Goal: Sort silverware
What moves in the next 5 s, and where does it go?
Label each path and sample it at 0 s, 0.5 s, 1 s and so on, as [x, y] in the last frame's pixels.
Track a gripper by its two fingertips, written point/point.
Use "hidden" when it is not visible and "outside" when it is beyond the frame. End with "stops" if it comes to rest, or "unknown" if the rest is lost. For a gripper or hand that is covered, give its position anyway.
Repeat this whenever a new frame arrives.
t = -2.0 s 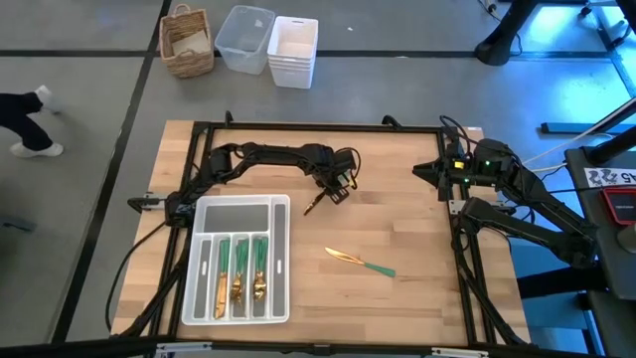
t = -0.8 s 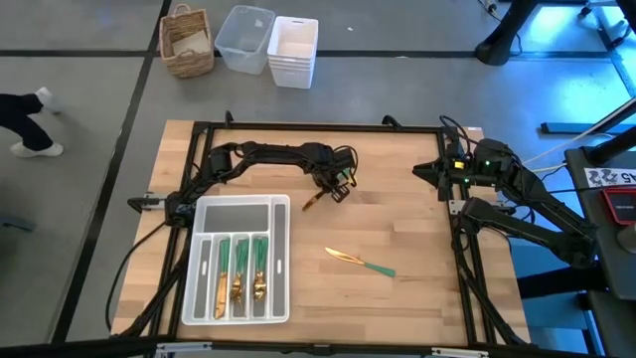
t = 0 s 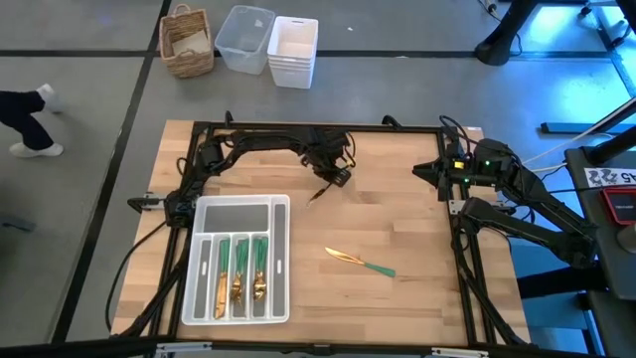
gold knife with green handle: [331, 184] [308, 190] [311, 193] [311, 195] [312, 194] [312, 193] [312, 192] [306, 193] [298, 193] stops
robot's left gripper: [333, 182]/[334, 182] [307, 172]/[308, 172] [292, 181]/[292, 181] [308, 186]/[313, 188] [312, 190]/[316, 191] [312, 185]/[316, 186] [310, 183]/[314, 184] [300, 186]/[304, 187] [300, 186]/[304, 187] [296, 190]/[299, 191] [299, 191]/[300, 191]

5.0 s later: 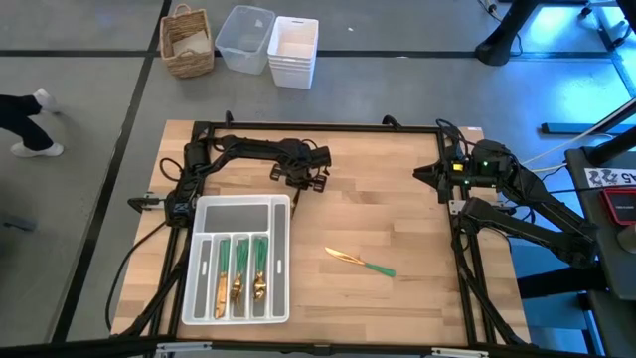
gold knife with green handle: [299, 190] [308, 192] [319, 193] [321, 187] [300, 176] [269, 215] [237, 254] [223, 272] [219, 276] stops
robot's left gripper: [299, 191]/[300, 191] [310, 188]/[311, 188] [321, 189]/[321, 190] [323, 185]/[324, 185] [302, 176]/[302, 176] [261, 195]/[262, 195] [238, 241]/[239, 242] [224, 268]/[225, 268] [221, 267]/[222, 267] [220, 268]/[225, 269] [226, 273]/[232, 275]
robot's right gripper: [412, 175]/[413, 172] [412, 175]/[413, 172] [412, 175]/[413, 172] [412, 175]/[413, 172] [412, 175]/[413, 172] [412, 175]/[413, 172] [412, 175]/[413, 171] [412, 175]/[413, 172] [412, 175]/[413, 172] [412, 173]/[413, 170] [405, 165]/[405, 161]

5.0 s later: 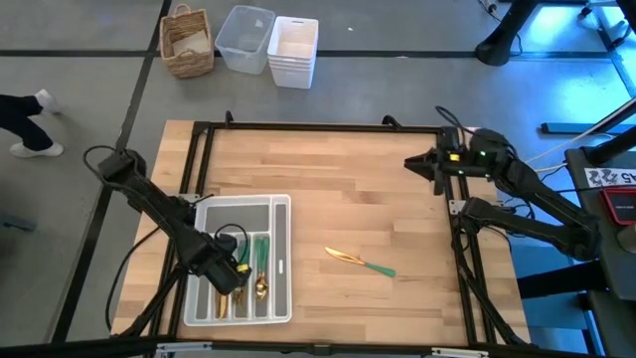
gold knife with green handle: [360, 262] [360, 262] [360, 262] [360, 262] [360, 262] [360, 262] [360, 260] [361, 259] [357, 253] [350, 245] [343, 240]
robot's left gripper: [226, 273]/[232, 275] [239, 260]/[245, 263] [256, 243]/[261, 247] [270, 233]/[274, 237] [275, 227]/[279, 231] [275, 226]/[279, 231] [275, 226]/[279, 231] [275, 226]/[279, 231] [276, 226]/[280, 231] [281, 216]/[286, 220] [295, 204]/[299, 209]
robot's right gripper: [405, 165]/[405, 161] [384, 183]/[384, 180] [372, 235]/[372, 231] [372, 261]/[373, 256] [364, 265]/[365, 260] [364, 267]/[365, 262] [364, 267]/[365, 262] [365, 263]/[366, 259] [364, 251]/[365, 250] [354, 244]/[354, 243] [339, 239]/[339, 239]

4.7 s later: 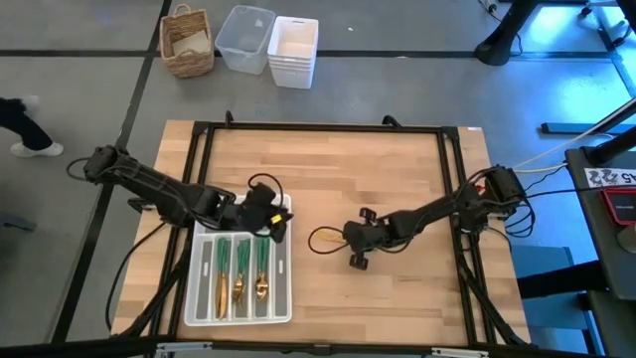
robot's left gripper: [288, 211]/[292, 215] [297, 203]/[300, 208] [332, 214]/[333, 221] [362, 226]/[362, 234] [350, 238]/[349, 245] [348, 234]/[347, 241] [347, 235]/[347, 242] [347, 244]/[346, 250] [347, 241]/[346, 248] [342, 240]/[342, 247] [339, 241]/[339, 243]
robot's right gripper: [349, 241]/[349, 241] [341, 235]/[341, 235] [367, 183]/[367, 183] [396, 148]/[396, 148] [445, 130]/[445, 129] [438, 150]/[439, 150] [432, 168]/[432, 168] [417, 183]/[417, 183] [402, 208]/[402, 208] [400, 211]/[400, 211] [395, 217]/[395, 217]

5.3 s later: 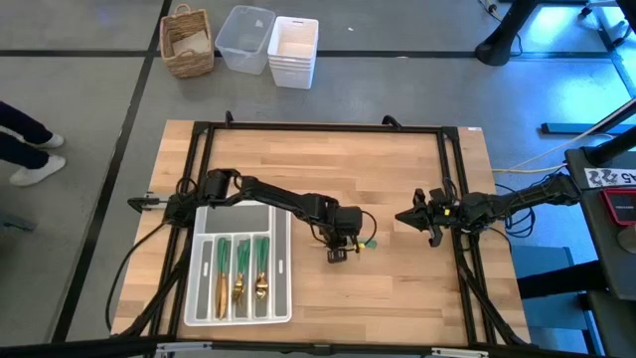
gold knife with green handle: [342, 245] [342, 243] [349, 233] [351, 236] [350, 236] [350, 237] [350, 237] [349, 235] [350, 234] [351, 233] [354, 230]
robot's left gripper: [340, 241]/[340, 242] [344, 240]/[345, 241] [352, 231]/[352, 231] [352, 232]/[352, 232] [356, 238]/[356, 240] [357, 234]/[357, 242] [348, 232]/[348, 239] [346, 232]/[347, 234] [347, 234]/[347, 235] [352, 230]/[352, 232] [356, 222]/[357, 224]

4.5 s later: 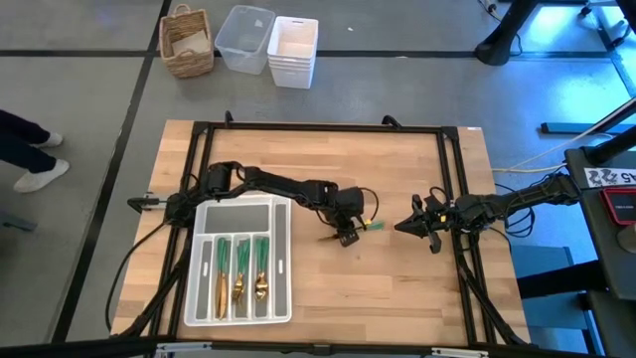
gold knife with green handle: [351, 233] [354, 230] [355, 231] [354, 230] [353, 229] [352, 227] [352, 225] [352, 219] [351, 213] stops
robot's left gripper: [352, 230]/[352, 232] [356, 222]/[357, 224] [358, 220]/[360, 225] [360, 223]/[361, 230] [356, 224]/[358, 230] [352, 223]/[352, 225] [354, 223]/[354, 224] [354, 216]/[355, 217] [355, 210]/[356, 211] stops

